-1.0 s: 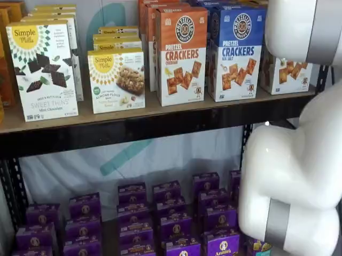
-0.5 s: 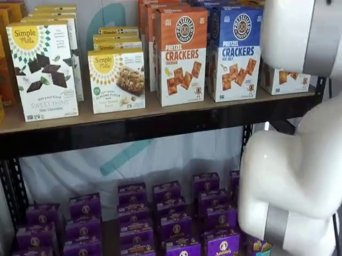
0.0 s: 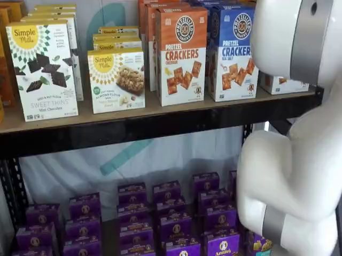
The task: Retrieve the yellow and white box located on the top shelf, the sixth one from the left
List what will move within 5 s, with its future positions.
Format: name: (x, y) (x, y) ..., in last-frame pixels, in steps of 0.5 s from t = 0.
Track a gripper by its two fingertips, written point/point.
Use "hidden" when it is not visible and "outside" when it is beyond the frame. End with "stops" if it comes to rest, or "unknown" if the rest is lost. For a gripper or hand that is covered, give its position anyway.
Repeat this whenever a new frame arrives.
robot gripper: (277, 53)/(327, 51) (279, 48)/(327, 46) (279, 38)/(325, 36) (278, 30)/(323, 29) (279, 27)/(321, 26) (280, 26)/(320, 25) (281, 26)/(320, 25) (281, 27)/(320, 26) (281, 27)/(320, 26) (281, 27)/(320, 26) (284, 28)/(324, 27)

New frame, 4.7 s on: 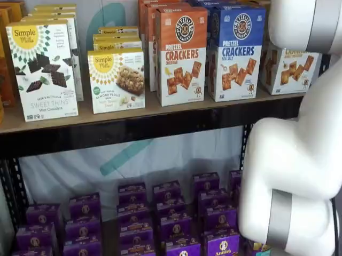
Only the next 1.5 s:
yellow and white pretzel crackers box: (293, 50) (297, 51) (302, 57) (307, 65)
robot gripper: (282, 27)/(321, 26) (286, 28)/(326, 28) (291, 34)/(332, 34) (296, 42)/(338, 41)

